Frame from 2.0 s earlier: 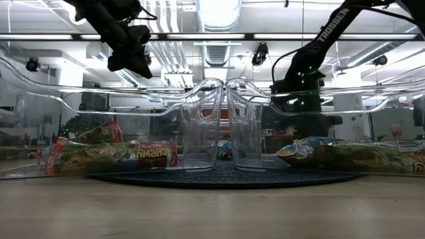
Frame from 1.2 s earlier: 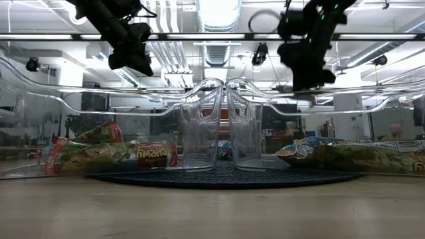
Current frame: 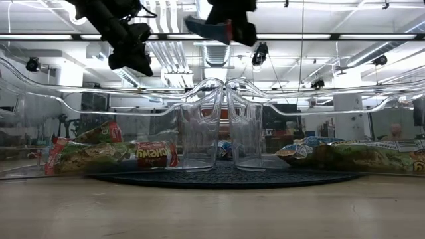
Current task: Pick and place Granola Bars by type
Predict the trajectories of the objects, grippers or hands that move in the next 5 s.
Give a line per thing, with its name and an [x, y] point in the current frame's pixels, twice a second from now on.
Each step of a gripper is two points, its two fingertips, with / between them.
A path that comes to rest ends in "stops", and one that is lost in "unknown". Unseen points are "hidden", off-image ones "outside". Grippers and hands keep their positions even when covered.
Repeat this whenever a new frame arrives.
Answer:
blue and red granola bar: [209, 30] [167, 29] [163, 42] [168, 112] [171, 153] stops
robot's left gripper: [152, 74]/[152, 74] [152, 74]/[152, 74] [151, 74]/[151, 74] [151, 73]/[151, 73] [151, 73]/[151, 73] [151, 73]/[151, 73] [158, 60]/[158, 60] [166, 49]/[166, 49] [167, 50]/[167, 50] [166, 63]/[167, 63] [159, 84]/[164, 79]
robot's right gripper: [208, 32]/[209, 36] [167, 31]/[169, 36] [162, 42]/[165, 47] [167, 45]/[177, 62] [185, 39]/[195, 53] [211, 29]/[212, 29] [241, 30]/[241, 30] [278, 60]/[278, 60] [293, 79]/[293, 79] stops

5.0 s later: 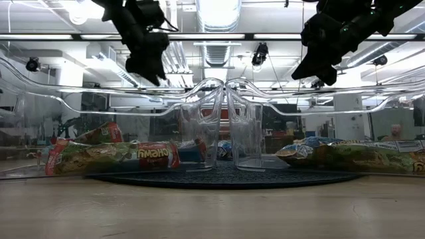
robot's left gripper: [159, 84]/[164, 79] [138, 110]/[141, 108] [119, 126]/[121, 125] [118, 128]/[120, 130] [118, 130]/[121, 131] [106, 130]/[111, 132] [107, 133]/[111, 135] [125, 126]/[133, 124] [148, 123]/[162, 120] [135, 139]/[147, 141] [127, 143]/[136, 148]

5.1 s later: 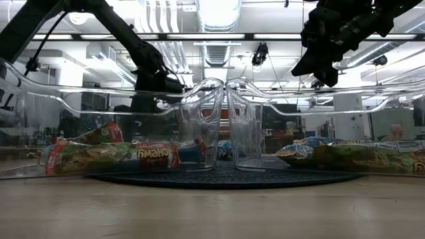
robot's left gripper: [127, 144]/[136, 148] [122, 145]/[130, 149] [133, 141]/[143, 141] [142, 121]/[146, 119] [136, 130]/[133, 133] [115, 137]/[109, 140] [119, 145]/[112, 148] [116, 153]/[109, 156] [114, 154]/[110, 155] [134, 138]/[132, 138] [149, 123]/[148, 123]

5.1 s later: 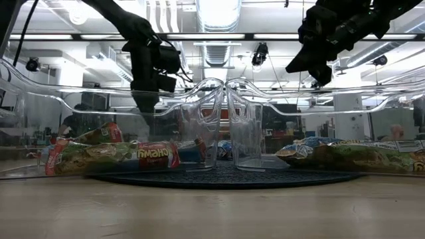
robot's left gripper: [149, 123]/[149, 123] [151, 124]/[148, 123] [153, 134]/[147, 134] [149, 147]/[143, 147] [147, 154]/[141, 156] [144, 155]/[142, 156] [143, 154]/[141, 154] [148, 135]/[147, 135] [194, 85]/[195, 84] [216, 74]/[219, 71] [218, 98]/[222, 94]

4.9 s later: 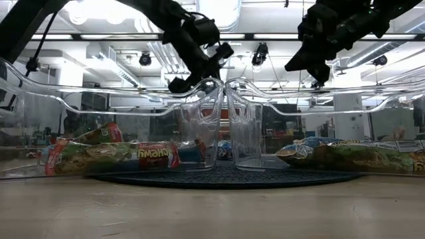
robot's left gripper: [217, 95]/[220, 92] [218, 102]/[228, 93] [224, 94]/[232, 85] [225, 86]/[225, 86] [211, 79]/[211, 79] [193, 92]/[193, 92] [171, 100]/[171, 100] [165, 82]/[165, 82] [165, 81]/[167, 79] [166, 80]/[166, 80] [163, 82]/[163, 82]

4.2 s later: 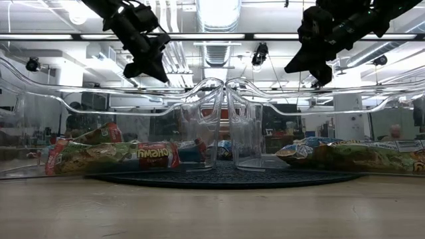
robot's left gripper: [166, 80]/[166, 80] [165, 81]/[165, 81] [162, 81]/[162, 81] [160, 91]/[160, 91] [155, 77]/[155, 77] stops
robot's right gripper: [285, 71]/[285, 71] [285, 71]/[285, 71] [285, 71]/[285, 71] [285, 71]/[285, 71] [285, 71]/[285, 71] [281, 61]/[281, 61] [282, 61]/[282, 61] [282, 61]/[282, 61] [304, 68]/[304, 68] [316, 80]/[316, 80] [316, 87]/[316, 87]

